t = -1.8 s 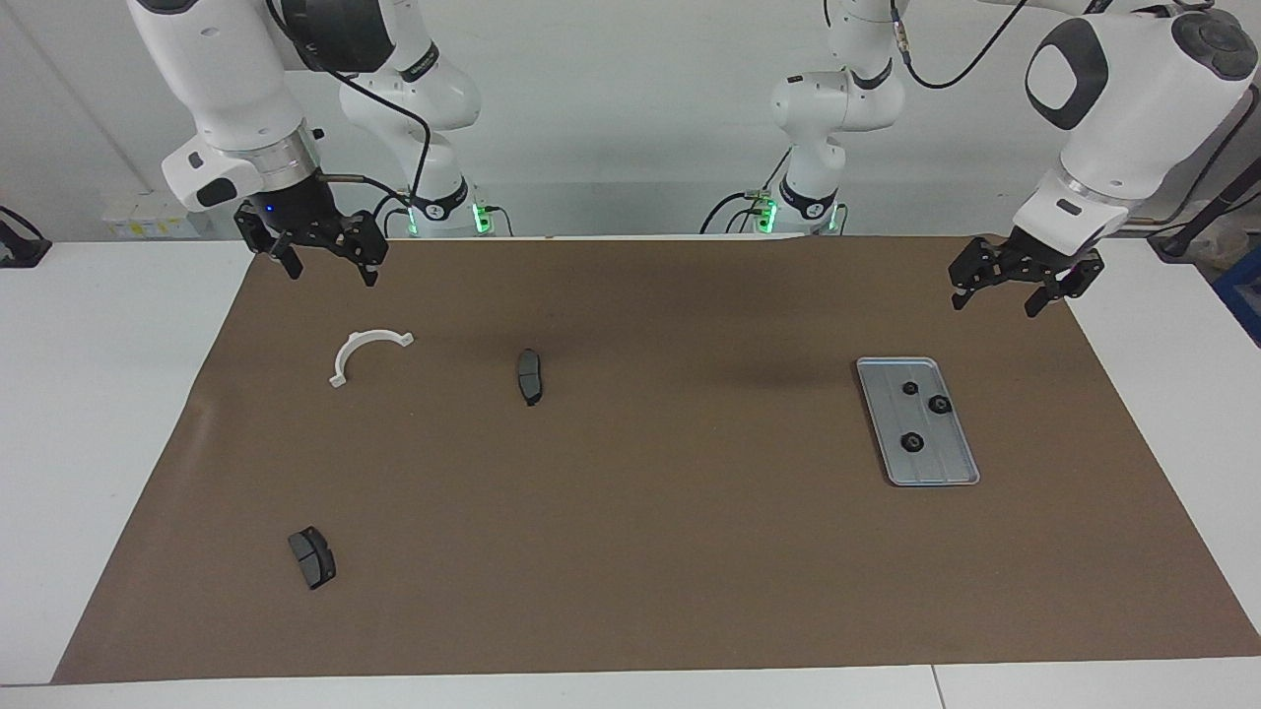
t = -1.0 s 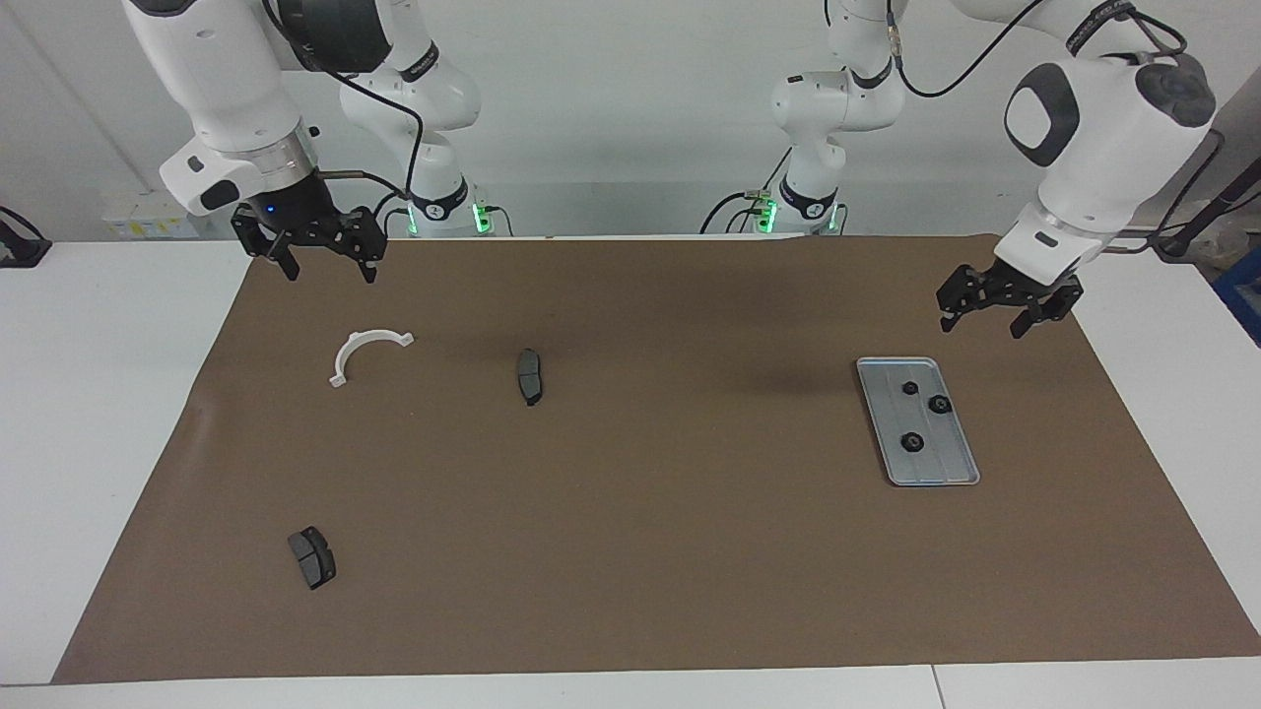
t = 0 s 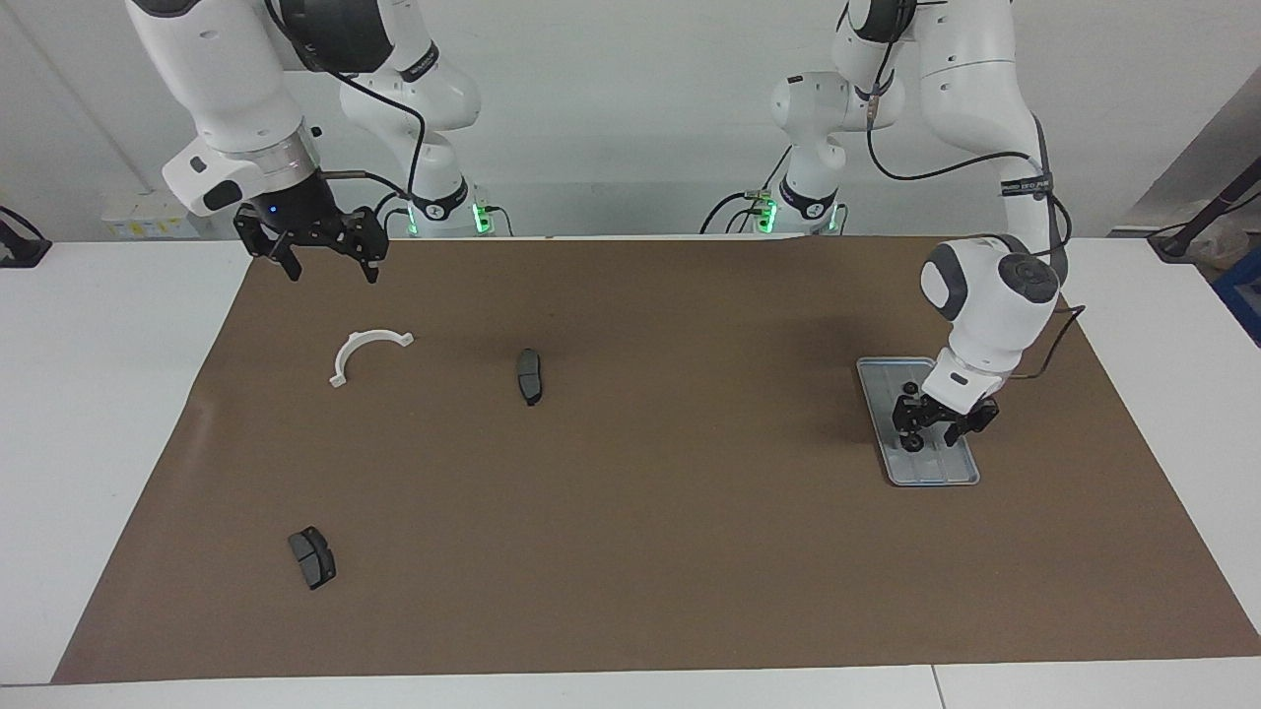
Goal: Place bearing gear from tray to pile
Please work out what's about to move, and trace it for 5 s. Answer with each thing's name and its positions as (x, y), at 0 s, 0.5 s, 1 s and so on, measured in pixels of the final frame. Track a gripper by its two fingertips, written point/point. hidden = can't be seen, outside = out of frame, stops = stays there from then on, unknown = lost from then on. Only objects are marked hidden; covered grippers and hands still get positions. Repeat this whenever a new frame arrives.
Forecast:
large black bearing gear: (912, 441) (912, 441) (912, 441) (885, 447) (732, 424) (704, 414) (692, 408) stops
robot's left gripper: (909, 442)/(951, 442) (909, 450)/(941, 449) (910, 450)/(931, 450) (892, 454)/(912, 451) (728, 432)/(747, 427) (667, 409)/(704, 402) (773, 434)/(824, 421) (885, 418)/(938, 412) (893, 389)/(940, 387) (891, 393)/(927, 391) (896, 395)/(922, 393)
robot's right gripper: (297, 274)/(369, 277) (301, 276)/(372, 278) (302, 276)/(373, 279) (302, 276)/(373, 279) (300, 277)/(371, 279) (302, 277)/(372, 280) (377, 293)/(445, 296) (520, 329)/(581, 330) (600, 367)/(655, 369) (648, 393)/(700, 397) (662, 408)/(708, 410)

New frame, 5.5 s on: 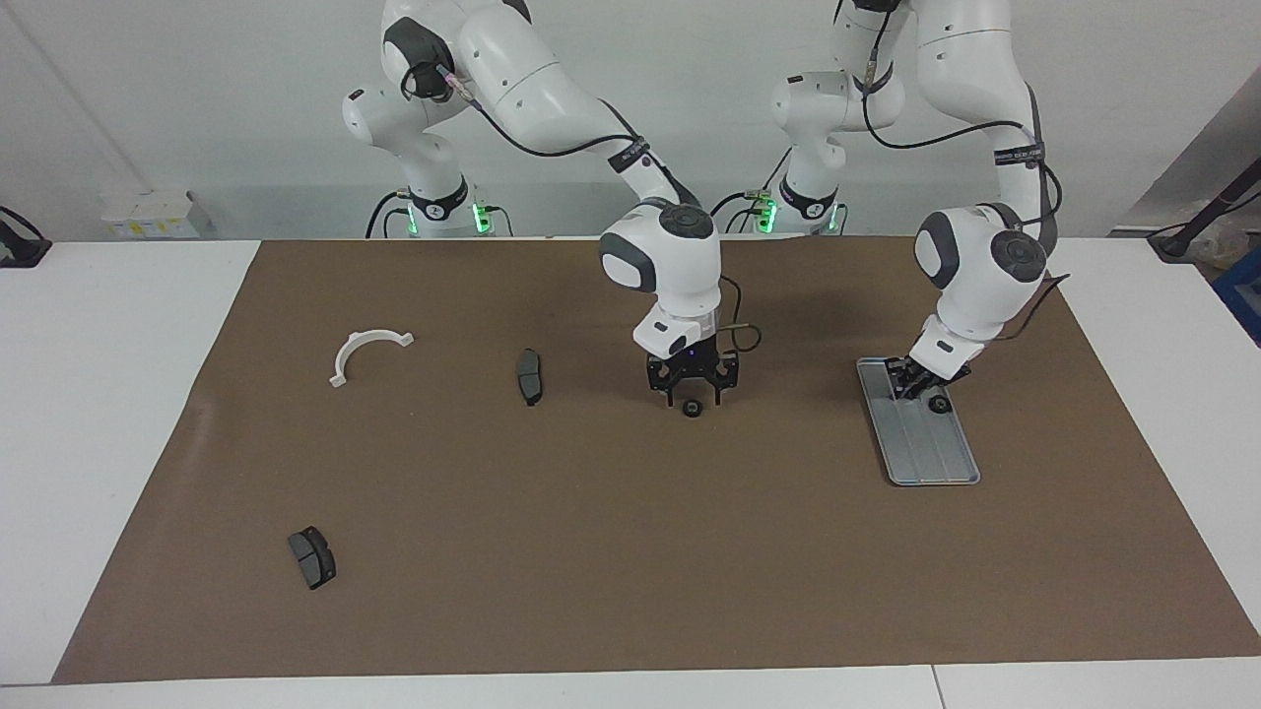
large black bearing gear: (692, 408) (692, 408) (692, 408) (642, 443) (535, 486) (436, 498) (374, 477) (363, 467) stops
small black bearing gear: (910, 388) (908, 392) (921, 403) (907, 414) (833, 413) (714, 394) (682, 394) stops
robot's left gripper: (901, 395)/(916, 395) (904, 398)/(917, 397) (920, 408)/(933, 408) (917, 419)/(930, 418) (829, 419)/(841, 417) (707, 394)/(719, 393) (668, 392)/(700, 389) (759, 421)/(808, 408) (903, 419)/(955, 412) (921, 410)/(964, 394) (924, 424)/(946, 394)
robot's right gripper: (673, 404)/(716, 403) (679, 412)/(713, 408) (684, 416)/(702, 414) (645, 446)/(665, 445) (521, 492)/(543, 492) (419, 505)/(440, 506) (356, 476)/(377, 478) (329, 451)/(373, 456) (400, 444)/(461, 444) (523, 416)/(582, 416) (619, 413)/(676, 415)

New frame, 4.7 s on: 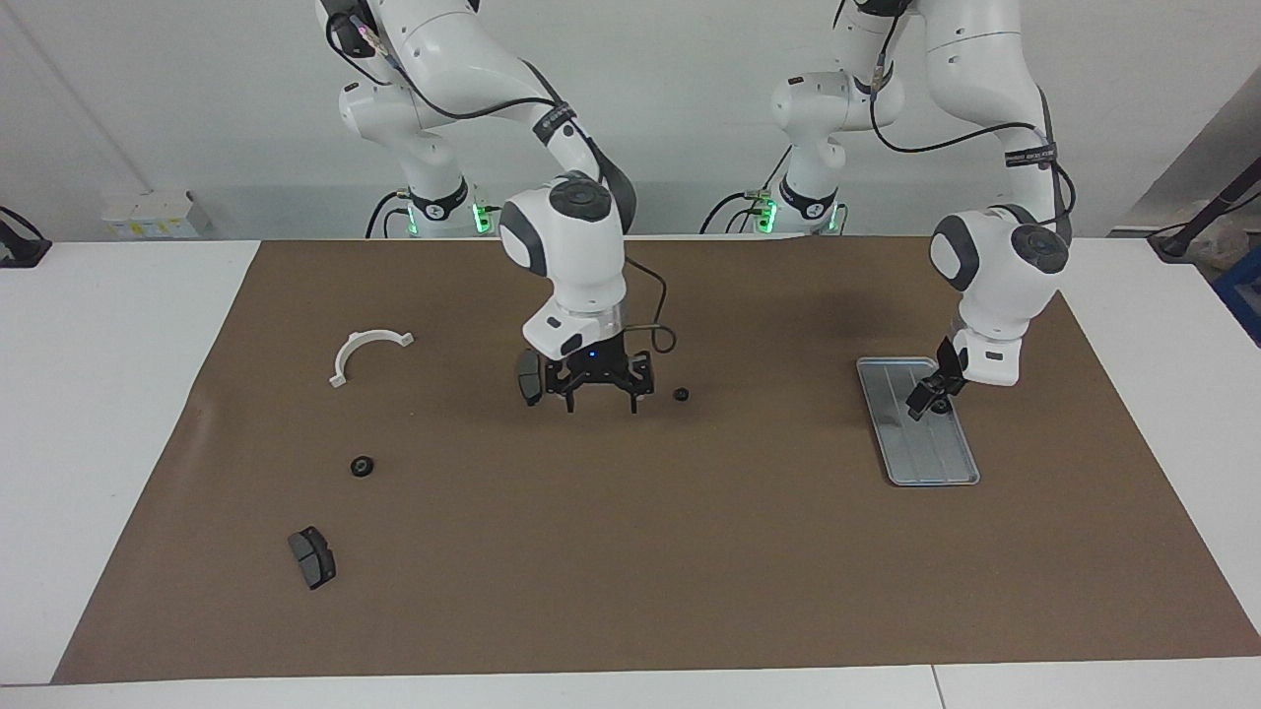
small black bearing gear: (682, 394) (682, 394) (682, 394) (683, 394) (681, 395) (594, 406) (507, 417) (417, 400) (376, 396) stops
large black bearing gear: (940, 404) (940, 404) (940, 404) (939, 405) (938, 410) (939, 412) (940, 414) (940, 414) (940, 415) (923, 434) (793, 430)
robot's left gripper: (920, 417)/(953, 393) (928, 427)/(942, 394) (940, 422)/(947, 395) (928, 429)/(930, 404) (929, 430)/(930, 406) (939, 428)/(943, 403) (941, 427)/(946, 403) (942, 426)/(946, 404) (944, 423)/(946, 409) (927, 442)/(932, 429) (790, 439)/(805, 431)
robot's right gripper: (574, 410)/(632, 411) (646, 412)/(700, 414) (660, 401)/(711, 401) (668, 404)/(696, 405) (680, 398)/(692, 398) (650, 415)/(663, 416) (500, 420)/(513, 421) (407, 404)/(420, 404) (360, 401)/(386, 399) (320, 411)/(379, 409) (290, 390)/(359, 392)

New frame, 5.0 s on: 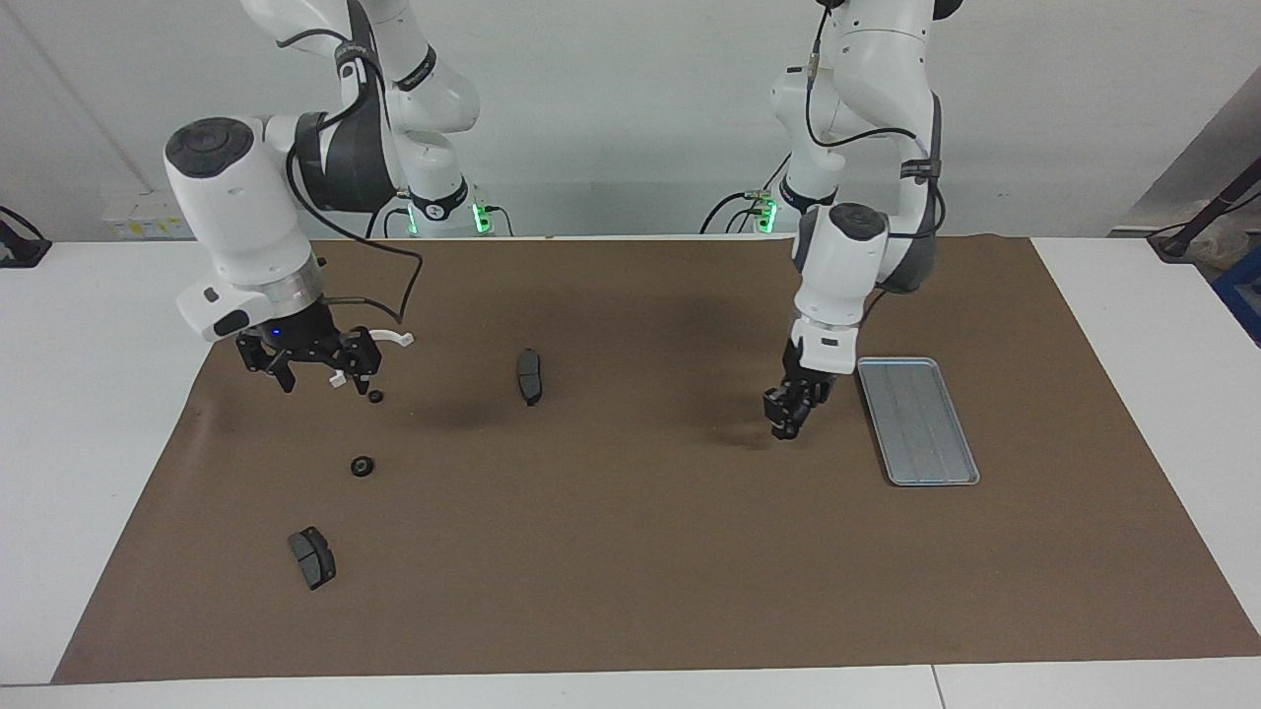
large black bearing gear: (782, 429) (692, 393) (660, 389) stops
robot's left gripper: (776, 436)/(791, 427) (669, 394)/(688, 390) (650, 389)/(673, 386) (666, 397)/(706, 391) (804, 393)/(848, 388) (927, 341)/(974, 340) (952, 300)/(1016, 296) (955, 295)/(1019, 291) (961, 295)/(1027, 291) (956, 298)/(1022, 295) (944, 311)/(1009, 308)
robot's right gripper: (292, 384)/(361, 387) (321, 315)/(395, 320) (308, 307)/(383, 314) (301, 305)/(376, 312) (315, 289)/(387, 296) (324, 283)/(393, 290) (316, 283)/(386, 290) (317, 284)/(387, 289) (372, 292)/(442, 294) (485, 343)/(550, 345) (574, 388)/(631, 389)

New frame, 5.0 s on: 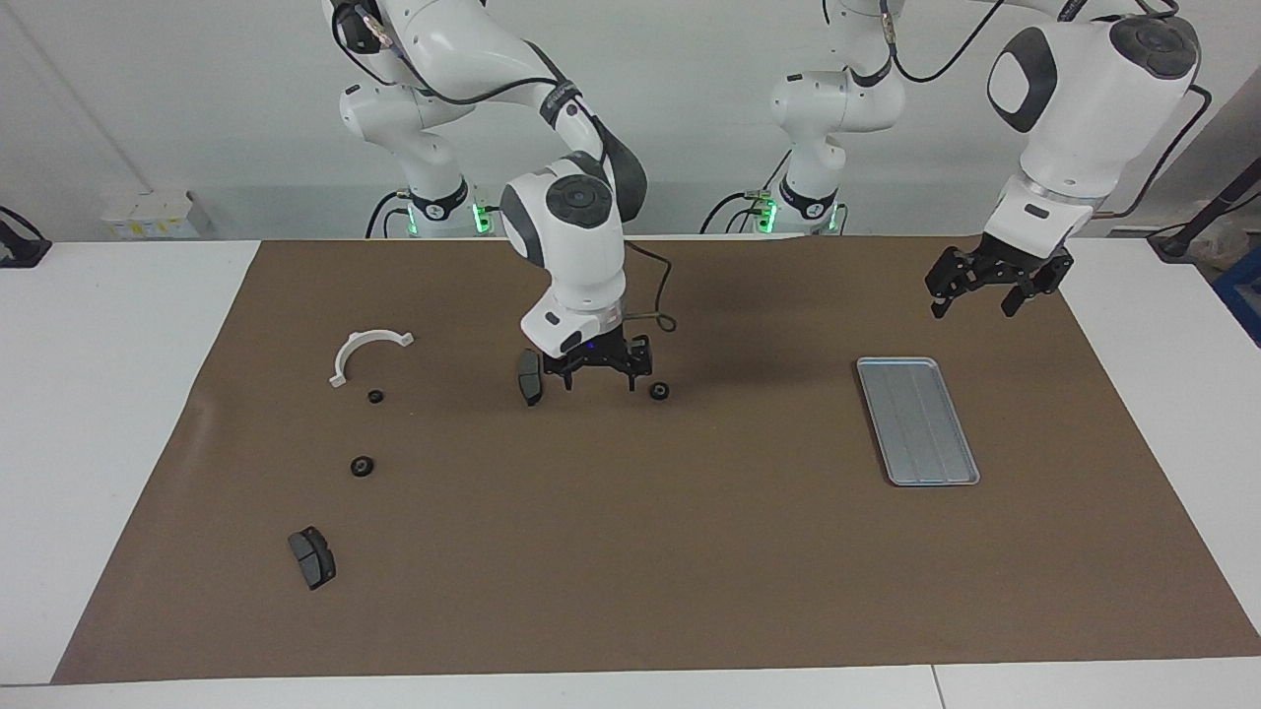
large black bearing gear: (660, 390) (660, 390) (660, 390) (641, 398) (563, 433) (469, 458) (428, 473) stops
robot's left gripper: (944, 311)/(1010, 309) (942, 308)/(1006, 306) (943, 308)/(1007, 306) (972, 306)/(1034, 301) (1012, 291)/(1076, 288) (1002, 289)/(1068, 288) (990, 291)/(1057, 291) stops
robot's right gripper: (570, 386)/(628, 387) (621, 401)/(673, 401) (636, 394)/(680, 394) (644, 400)/(663, 401) (538, 443)/(560, 445) (429, 468)/(450, 470) (394, 471)/(440, 477) (353, 416)/(416, 423) (317, 325)/(388, 331) (278, 295)/(352, 299) (280, 295)/(354, 298)

